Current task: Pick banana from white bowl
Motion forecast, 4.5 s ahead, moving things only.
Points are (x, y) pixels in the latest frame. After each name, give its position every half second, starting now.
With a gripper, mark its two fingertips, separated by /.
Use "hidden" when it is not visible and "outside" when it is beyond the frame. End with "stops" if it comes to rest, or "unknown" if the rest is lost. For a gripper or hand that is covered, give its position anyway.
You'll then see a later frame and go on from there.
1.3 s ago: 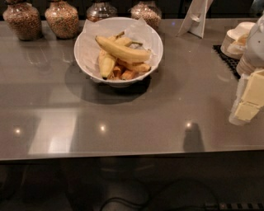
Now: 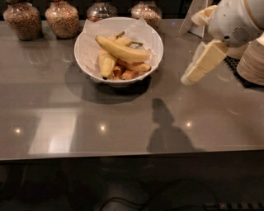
large yellow banana: (123, 50) (123, 50) (123, 50) (123, 50) (123, 50) (123, 52) (124, 55) (127, 56) (140, 52) (148, 47)
robot gripper: (185, 82)/(193, 19) (158, 72)/(167, 11) (142, 68)/(150, 13) (130, 66)/(138, 19) (129, 59)/(133, 33) (127, 63)/(130, 41) (123, 66)/(127, 46) (122, 67)/(127, 47) (131, 63)/(136, 43) (139, 60)/(144, 39)

